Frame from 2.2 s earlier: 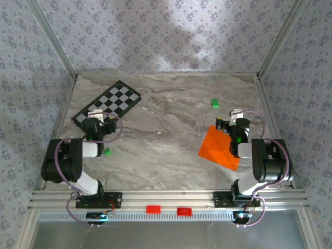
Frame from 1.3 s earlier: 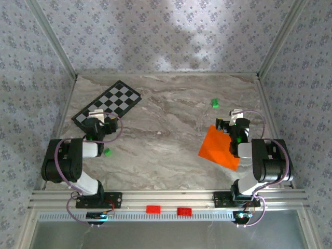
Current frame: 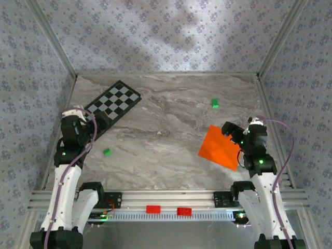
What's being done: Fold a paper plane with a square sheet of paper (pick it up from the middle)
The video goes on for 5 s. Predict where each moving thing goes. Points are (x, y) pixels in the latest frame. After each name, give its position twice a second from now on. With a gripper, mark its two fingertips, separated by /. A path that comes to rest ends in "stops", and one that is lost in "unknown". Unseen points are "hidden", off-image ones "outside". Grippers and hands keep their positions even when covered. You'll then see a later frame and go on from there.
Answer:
orange paper sheet: (223, 147) (223, 147) (221, 146) (208, 146) (177, 147) (163, 148) stops
robot's left gripper: (85, 122)/(102, 114) (98, 136)/(113, 127) (117, 143)/(129, 135) (122, 143)/(136, 137) (119, 140)/(133, 134) (121, 143)/(135, 137) (145, 140)/(163, 140) (152, 143)/(170, 143) (155, 145)/(172, 146) stops
robot's right gripper: (228, 125)/(244, 133) (221, 135)/(233, 147) (217, 138)/(230, 149) (200, 139)/(216, 146) (163, 143)/(179, 148) (160, 133)/(175, 141) (203, 133)/(217, 143) (207, 139)/(220, 148) (208, 138)/(219, 148) (205, 140)/(216, 151) (203, 144)/(216, 154)

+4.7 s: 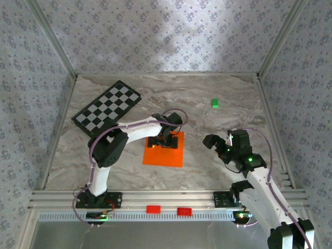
orange paper sheet: (163, 148) (163, 148) (163, 148) (165, 140) (175, 143) (175, 146) (172, 147) (169, 147) (167, 148) stops
robot's left gripper: (154, 146)/(171, 147) (155, 146)/(171, 147) (159, 146)/(166, 147) (160, 140)/(166, 137) (169, 143)/(174, 139) (170, 148)/(176, 145) (162, 148)/(172, 145) (155, 144)/(165, 142) (153, 147)/(162, 146) stops
robot's right gripper: (204, 141)/(216, 151) (204, 144)/(218, 154) (201, 144)/(215, 153) (201, 143)/(214, 153) (198, 140)/(208, 148) (197, 140)/(208, 148) (196, 142)/(206, 150) (191, 148)/(198, 152) (187, 150)/(193, 153) (184, 150)/(191, 153) (196, 148)/(203, 153)

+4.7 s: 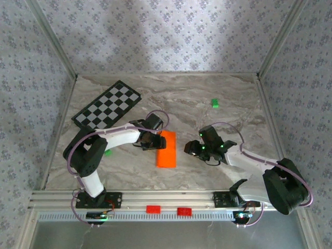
robot's right gripper: (186, 150)/(193, 154) (202, 150)/(208, 155) (200, 152)/(206, 157) (196, 153)/(203, 157) (194, 153)/(201, 157) (193, 152)/(201, 157) (193, 153)/(200, 157) (190, 153)/(198, 157) (186, 152)/(191, 154) (180, 149)/(180, 149) (177, 149)/(177, 149)

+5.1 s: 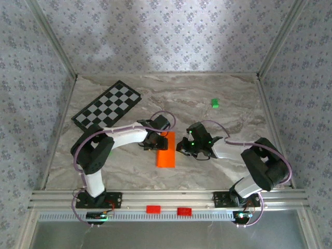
orange paper sheet: (166, 149) (166, 149) (166, 149) (167, 151) (170, 153) (175, 156) stops
robot's left gripper: (152, 149)/(163, 149) (152, 149)/(163, 149) (152, 149)/(163, 149) (152, 148)/(164, 148) (160, 141)/(167, 140) (171, 144)/(171, 144) (172, 148)/(172, 148) (168, 156)/(168, 156) (170, 147)/(170, 147) (166, 151)/(166, 151) (167, 146)/(167, 146)
robot's right gripper: (177, 150)/(177, 150) (171, 147)/(171, 148) (170, 148)/(170, 148) (170, 151)/(170, 151) (176, 155)/(176, 156) (178, 157)/(178, 157) stops

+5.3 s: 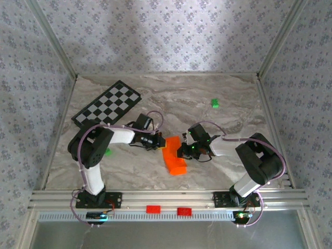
robot's left gripper: (166, 146)/(166, 146) (163, 142)/(163, 142) (163, 140)/(163, 140) (160, 136)/(160, 136) (168, 139)/(168, 139) (170, 154)/(170, 154) (167, 160)/(167, 160) (169, 157)/(169, 157) (167, 165)/(167, 165) (168, 161)/(169, 161) (165, 170)/(165, 170)

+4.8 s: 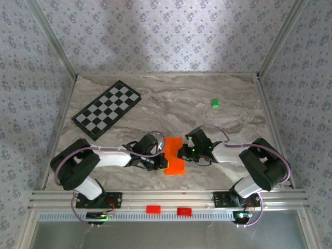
robot's left gripper: (168, 167)/(168, 167) (162, 171)/(163, 171) (169, 170)/(169, 170) (161, 177)/(161, 177) (168, 162)/(168, 162) (167, 173)/(167, 173) (160, 167)/(160, 167) (157, 142)/(157, 142) (166, 137)/(166, 137) (166, 139)/(166, 139) (165, 141)/(165, 141)
robot's right gripper: (179, 156)/(179, 156) (178, 156)/(178, 156) (178, 157)/(178, 157) (178, 157)/(178, 157) (178, 157)/(178, 157) (177, 157)/(178, 157) (176, 155)/(176, 155) (178, 152)/(179, 152) (189, 157)/(193, 159) (184, 162)/(189, 165) (180, 165)/(187, 168)

